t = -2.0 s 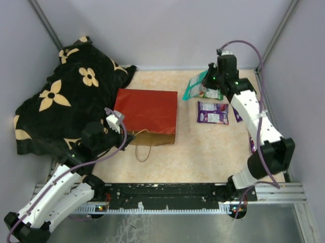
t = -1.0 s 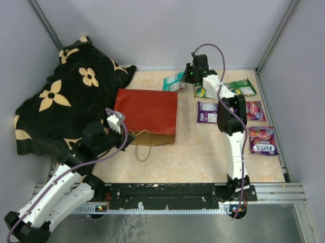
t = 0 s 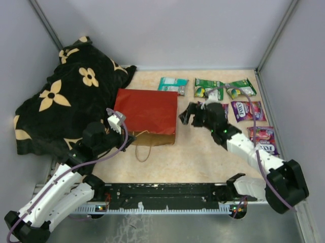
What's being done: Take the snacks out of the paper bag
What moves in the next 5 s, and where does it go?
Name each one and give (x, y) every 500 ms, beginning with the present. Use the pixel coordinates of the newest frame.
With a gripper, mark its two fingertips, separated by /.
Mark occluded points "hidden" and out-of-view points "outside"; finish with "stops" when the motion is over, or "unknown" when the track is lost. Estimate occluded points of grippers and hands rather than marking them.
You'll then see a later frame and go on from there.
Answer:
red paper bag: (146, 117) (145, 116) (145, 116) (145, 116) (145, 116) (145, 115) (144, 113) (142, 110) (141, 112) (139, 114) (139, 114)
orange snack packet: hidden hidden hidden hidden hidden hidden hidden hidden hidden (148, 153) (157, 150)
robot's right gripper: (179, 115)/(192, 116) (158, 130)/(164, 135) (146, 130)/(145, 138) (150, 138)/(150, 146) (152, 128)/(149, 137) (143, 127)/(145, 138) (148, 123)/(149, 129) (150, 122)/(150, 122) (150, 131)/(150, 131) (145, 152)/(145, 152) (175, 150)/(175, 150)

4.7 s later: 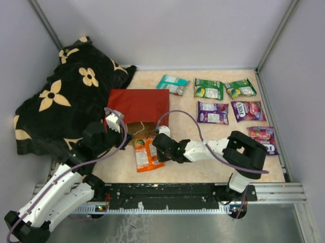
orange snack packet: (148, 153) (166, 148) (183, 142) (199, 140) (212, 142) (215, 142) (213, 142) stops
robot's left gripper: (134, 136)/(134, 136) (134, 137)/(134, 137) (134, 137)/(134, 137) (134, 137)/(134, 137) (134, 137)/(134, 137) (134, 137)/(134, 137) (135, 137)/(135, 137) (135, 138)/(135, 138) (135, 137)/(135, 137) (135, 133)/(135, 133) (136, 126)/(136, 126)
robot's right gripper: (158, 156)/(158, 156) (189, 146)/(189, 146) (201, 145)/(201, 145) (201, 143)/(201, 143) (213, 135)/(213, 135) (219, 141)/(219, 141) (214, 145)/(214, 145) (213, 150)/(213, 150) (209, 139)/(215, 155) (189, 133)/(202, 145) (155, 140)/(167, 148)

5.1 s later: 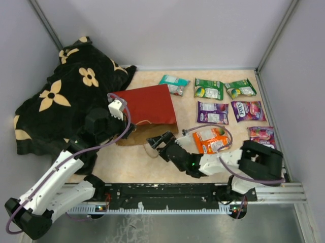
red paper bag: (143, 115) (143, 115) (143, 115) (144, 113) (143, 112) (143, 111) (146, 108) (152, 109) (151, 109) (149, 111) (148, 113)
yellow M&M's packet: hidden hidden hidden hidden hidden hidden hidden hidden (137, 123) (145, 143) (161, 155)
robot's left gripper: (136, 126)/(136, 126) (135, 122)/(135, 122) (135, 123)/(135, 123) (136, 123)/(136, 123) (136, 123)/(136, 123) (137, 123)/(137, 123) (138, 123)/(138, 123) (138, 119)/(138, 119) (136, 118)/(136, 118) (134, 118)/(134, 118) (133, 121)/(133, 121)
robot's right gripper: (148, 138)/(157, 147) (142, 129)/(140, 139) (146, 116)/(143, 126) (144, 113)/(145, 123) (147, 104)/(146, 112) (148, 97)/(148, 106) (151, 95)/(151, 95) (146, 111)/(146, 111) (140, 128)/(140, 128) (145, 147)/(145, 147) (165, 162)/(165, 162)

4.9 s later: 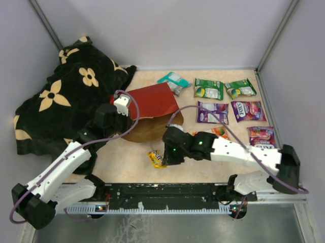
yellow M&M's packet: (157, 159) (193, 127) (223, 112) (235, 126) (237, 136) stops
robot's left gripper: (133, 121)/(133, 121) (131, 121)/(131, 121) (133, 123)/(133, 123) (137, 127)/(137, 127) stops
robot's right gripper: (163, 164)/(163, 164) (198, 131)/(198, 131) (227, 115)/(227, 115) (237, 135)/(237, 135) (244, 128)/(247, 129) (233, 133)/(233, 133) (237, 136)/(237, 136) (227, 121)/(230, 122) (206, 133)/(224, 133) (205, 138)/(222, 140) (206, 135)/(223, 142)

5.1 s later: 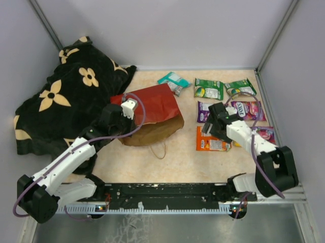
red paper bag: (148, 115) (147, 111) (145, 111) (145, 111) (149, 109) (146, 105) (145, 102) (150, 109) (148, 119) (157, 119) (155, 114)
blue Doritos bag: hidden (145, 104) (145, 105) (145, 105) hidden hidden hidden hidden (156, 119) (168, 113) (172, 92)
robot's left gripper: (136, 127)/(136, 127) (138, 108)/(138, 108) (140, 99)/(140, 99) (144, 96)/(144, 96) (156, 102)/(156, 102) (155, 104)/(155, 104) (152, 103)/(152, 103) (146, 99)/(146, 99) (143, 95)/(143, 95) (131, 93)/(131, 93) (111, 94)/(111, 94)
robot's right gripper: (207, 133)/(224, 140) (196, 110)/(209, 117) (148, 124)/(155, 130) (147, 110)/(150, 119) (137, 110)/(142, 122) (136, 105)/(139, 116) (133, 101)/(133, 102) (140, 114)/(140, 114) (149, 133)/(150, 133) (178, 124)/(178, 124) (186, 86)/(187, 86)

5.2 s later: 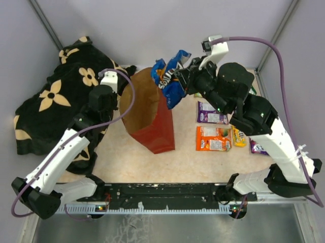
red paper bag: (148, 111) (131, 111) (116, 111) (117, 111) (127, 113) (139, 118) stops
blue Doritos bag: (171, 78) (180, 83) (185, 97) (179, 122) (184, 135) stops
robot's left gripper: (109, 95)/(109, 95) (88, 86)/(88, 86) (82, 84)/(82, 84) (84, 82)/(106, 83) (141, 135)/(150, 143) (160, 151)/(173, 159) (140, 117)/(158, 123) (150, 122)/(165, 134) (147, 107)/(159, 113) (156, 110)/(171, 122) (168, 121)/(168, 121)
robot's right gripper: (178, 70)/(178, 70) (196, 72)/(196, 72) (188, 83)/(189, 83) (181, 130)/(185, 131) (179, 122)/(195, 124) (181, 125)/(197, 126) (173, 117)/(186, 117) (168, 104)/(180, 104) (165, 96)/(177, 97) (175, 90)/(188, 92) (184, 84)/(197, 86)

